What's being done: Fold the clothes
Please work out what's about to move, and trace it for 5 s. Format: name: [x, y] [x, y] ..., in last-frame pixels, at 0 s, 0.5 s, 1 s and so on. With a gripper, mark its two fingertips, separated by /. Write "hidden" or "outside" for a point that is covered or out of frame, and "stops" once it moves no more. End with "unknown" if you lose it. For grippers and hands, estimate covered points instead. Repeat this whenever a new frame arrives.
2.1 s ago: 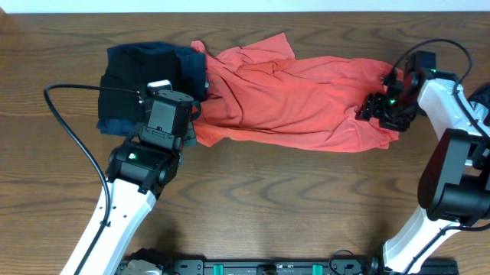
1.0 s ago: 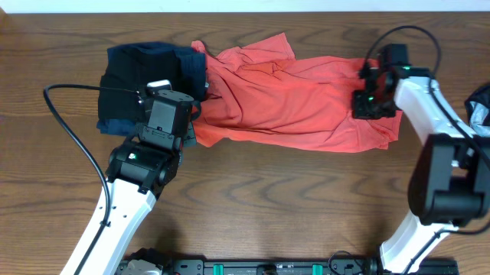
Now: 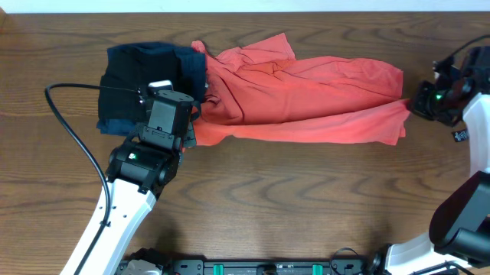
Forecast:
red t-shirt: [292, 96] [292, 98] [292, 96] [292, 95] [288, 106] stops
robot's left gripper: [170, 119]/[171, 119] [173, 121]/[173, 121] [172, 123]/[173, 123] [171, 130]/[172, 130] [177, 161]/[199, 160] [208, 185]/[229, 186] [217, 192]/[235, 198] [220, 193]/[235, 201] [225, 188]/[241, 197] [229, 181]/[244, 190] [232, 184]/[239, 188]
robot's right gripper: [407, 104]/[407, 104] [399, 105]/[399, 105] [409, 105]/[409, 105] [416, 99]/[416, 99] [419, 98]/[419, 98] stops

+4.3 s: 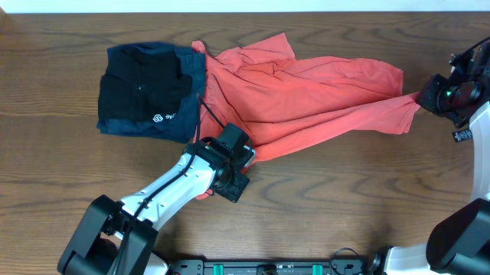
robot's left gripper: [228, 183]/[243, 192] [230, 181]/[242, 189] [234, 191]/[235, 191] [247, 180]/[249, 181] [229, 193]/[237, 199] [227, 190]/[233, 194] [225, 188]/[232, 193] [225, 187]/[231, 192] [225, 197]/[225, 197] [250, 174]/[250, 175] [259, 174]/[260, 175]

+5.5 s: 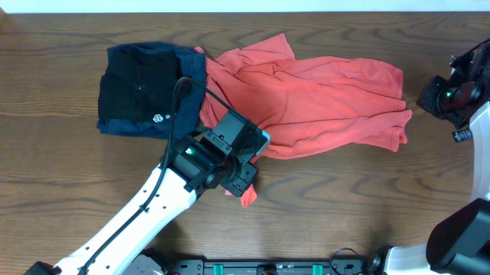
red t-shirt: [292, 107] [292, 112] [292, 112] [292, 112] [292, 112] [292, 112] [292, 112] [292, 112] [292, 112] [303, 118] [314, 124]
robot's left gripper: [243, 170]/[248, 174] [246, 170]/[257, 178] [240, 181]/[253, 190] [207, 151]/[228, 156] [210, 153]/[230, 155] [220, 148]/[234, 149] [225, 153]/[226, 153] [209, 145]/[231, 145] [230, 149]/[231, 149] [210, 149]/[211, 149] [202, 160]/[213, 158]
robot's right gripper: [421, 99]/[422, 99] [421, 99]/[422, 100] [419, 97]/[427, 102] [398, 116]/[414, 127] [390, 135]/[403, 144] [384, 147]/[398, 157] [383, 145]/[395, 155] [383, 141]/[396, 153] [387, 141]/[393, 145] [417, 137]/[417, 137] [444, 138]/[452, 151]

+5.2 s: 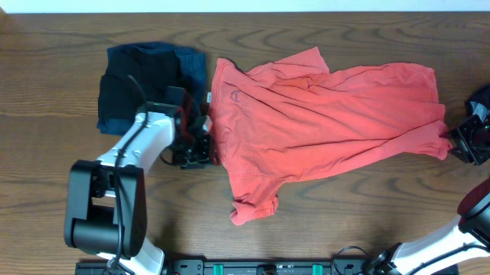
robot's left gripper: [208, 165]/[222, 164] [234, 177]/[235, 177] [202, 160]/[211, 158] [199, 170]/[219, 167] [204, 198]/[218, 195] [220, 185]/[220, 185] [181, 188]/[195, 186] [178, 187]/[203, 181] [209, 195]/[221, 195] [219, 178]/[220, 178] [193, 199]/[212, 197]
robot's right gripper: [442, 136]/[450, 149] [412, 120]/[419, 131] [362, 118]/[377, 128] [378, 120]/[396, 132] stops

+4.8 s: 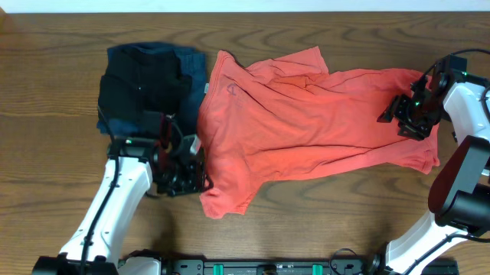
robot's left gripper: [197, 187]/[213, 186] [190, 203]/[208, 201] [194, 199]/[211, 193] [199, 207]/[210, 200] [207, 200]/[207, 199] [192, 197]/[192, 196] [172, 201]/[186, 194] [212, 198]/[227, 198] [240, 216]/[252, 222] [234, 212]/[246, 217] [233, 197]/[243, 204]

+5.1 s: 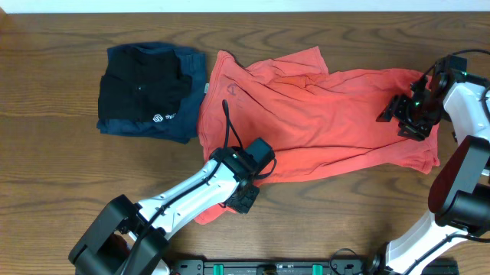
robot's left gripper: [233, 197]/[244, 203] [242, 208]/[252, 214] [240, 207]/[249, 214] [240, 210]/[242, 212] [241, 212]/[242, 213] [266, 198]/[267, 199] [281, 202]/[298, 218] [237, 200]/[266, 216] [231, 203]/[250, 205] [236, 221]/[251, 219] [239, 221]/[240, 221]

